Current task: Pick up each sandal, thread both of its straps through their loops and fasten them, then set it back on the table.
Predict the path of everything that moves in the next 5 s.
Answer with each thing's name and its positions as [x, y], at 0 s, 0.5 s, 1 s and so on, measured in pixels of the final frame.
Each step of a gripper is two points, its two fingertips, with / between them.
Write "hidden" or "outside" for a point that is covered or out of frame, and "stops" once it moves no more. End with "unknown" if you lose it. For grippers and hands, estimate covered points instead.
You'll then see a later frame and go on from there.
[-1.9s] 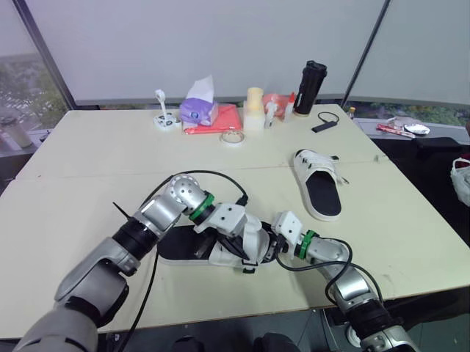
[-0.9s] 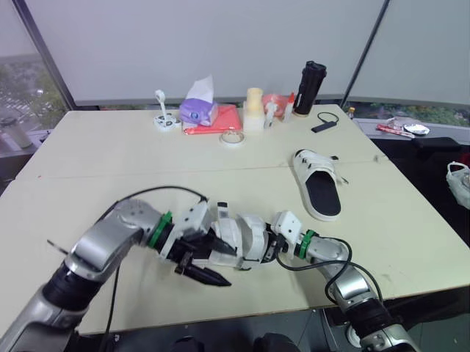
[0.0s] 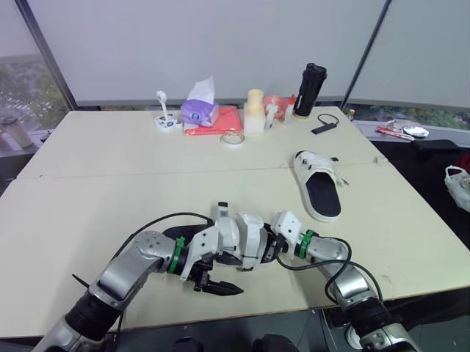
left gripper: [242, 264]/[244, 292] [244, 269]/[246, 280] [236, 284]/[238, 288] [234, 295]/[235, 299] [247, 288]/[248, 293] [269, 220]/[269, 223] [264, 208]/[265, 210] [263, 208]/[266, 223] [262, 208]/[266, 236] [266, 220]/[268, 229] [261, 233]/[262, 237]

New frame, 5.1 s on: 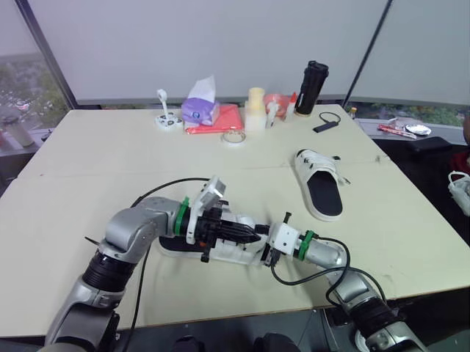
white sandal with black insole: [220, 239] [220, 238] [220, 238] [220, 238] [221, 238] [222, 237] [222, 236] [224, 232] [227, 232] [242, 230] [251, 229]
left gripper: [259, 236]/[261, 239] [258, 207]/[258, 210] [254, 208]/[255, 211] [251, 210]/[252, 213] [240, 201]/[245, 206] [225, 186]/[235, 194] [209, 171]/[226, 181] [193, 197]/[207, 208] [206, 224]/[214, 237] [226, 227]/[232, 239] [237, 222]/[243, 236]
right gripper: [249, 234]/[248, 238] [249, 235]/[248, 239] [249, 235]/[247, 239] [248, 235]/[247, 240] [250, 235]/[248, 239] [253, 233]/[251, 238] [256, 232]/[254, 237] [284, 211]/[272, 236] [310, 207]/[293, 236] [315, 203]/[296, 232] [315, 202]/[294, 229]

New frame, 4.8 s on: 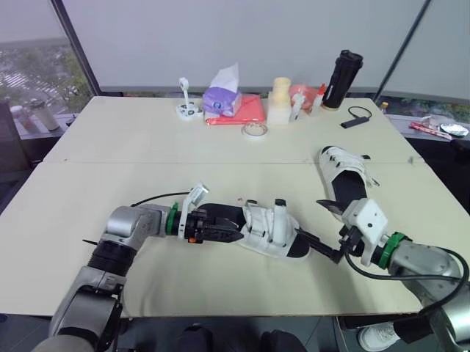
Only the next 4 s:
white sandal with black insole: [252, 230] [250, 229] [249, 228] [252, 229] [251, 216] [245, 183] [241, 159] [228, 165] [215, 172]
left gripper: [239, 226]/[244, 236] [235, 217]/[241, 235] [240, 215]/[245, 233] [256, 224]/[261, 230] [263, 214]/[267, 212] [255, 175]/[258, 171] [248, 142]/[249, 138] [235, 151]/[238, 150] [222, 161]/[228, 163]
right gripper: [316, 201]/[295, 229] [313, 203]/[292, 230] [313, 204]/[290, 230] [314, 204]/[291, 229] [319, 200]/[294, 224] [328, 191]/[300, 213] [313, 185]/[289, 207] [310, 188]/[286, 210] [306, 192]/[283, 214]

